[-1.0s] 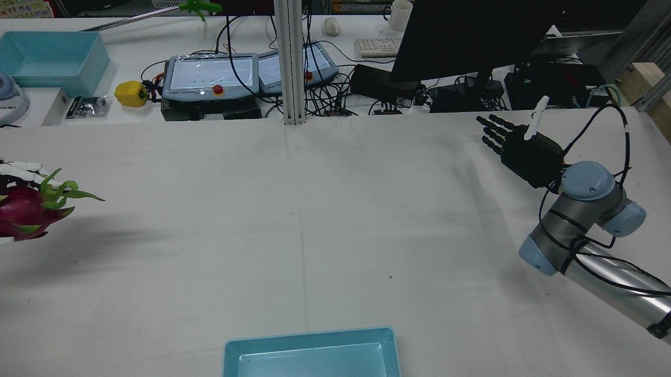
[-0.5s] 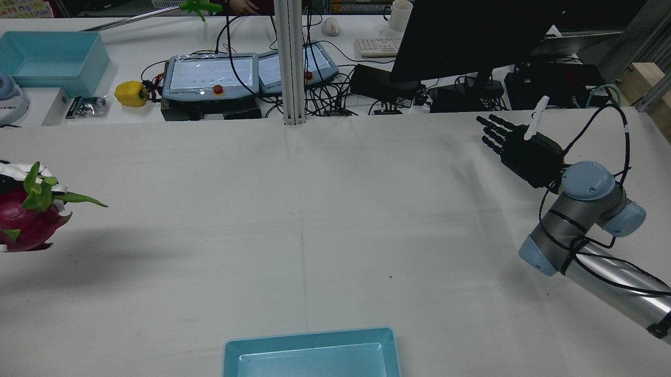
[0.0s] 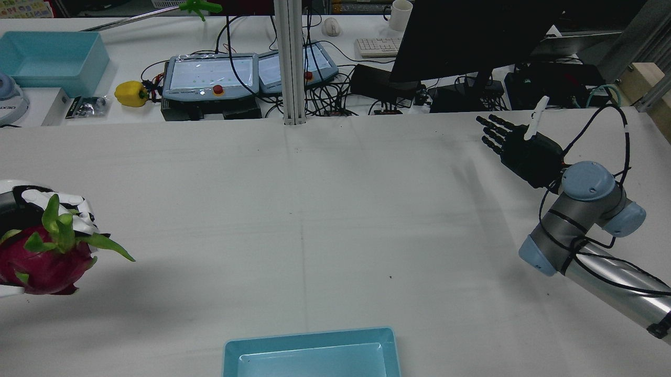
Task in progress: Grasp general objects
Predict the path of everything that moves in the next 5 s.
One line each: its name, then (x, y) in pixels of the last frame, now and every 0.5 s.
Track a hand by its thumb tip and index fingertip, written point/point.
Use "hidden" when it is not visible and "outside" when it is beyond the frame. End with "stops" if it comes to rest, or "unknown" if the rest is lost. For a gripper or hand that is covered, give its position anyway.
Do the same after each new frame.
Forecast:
pink dragon fruit: (47, 259) (56, 280) (93, 347) (104, 365) (109, 364) (115, 375) hidden hidden hidden hidden hidden
left hand: (21, 290)/(93, 235) (27, 312)/(107, 253) (22, 366)/(144, 334) (26, 376)/(153, 356) (33, 376)/(156, 356) (51, 376)/(165, 376) (68, 376)/(172, 376) (85, 376)/(179, 376) (94, 376)/(188, 376) (113, 376)/(213, 376) (113, 376)/(214, 376)

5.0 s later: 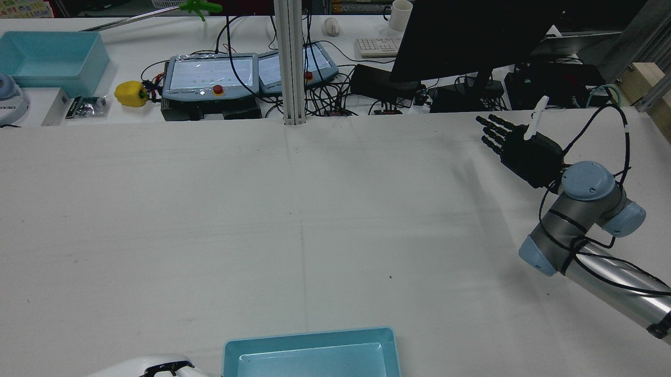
pink dragon fruit: hidden hidden hidden hidden hidden (189, 376) (195, 376) (216, 375) (242, 374) (247, 376) (274, 370)
left hand: (113, 376)/(214, 376) outside outside outside outside (147, 376)/(224, 376) (154, 376)/(232, 375) (172, 376)/(249, 367) (196, 376)/(269, 356) (209, 376)/(285, 376) (226, 376)/(308, 326)

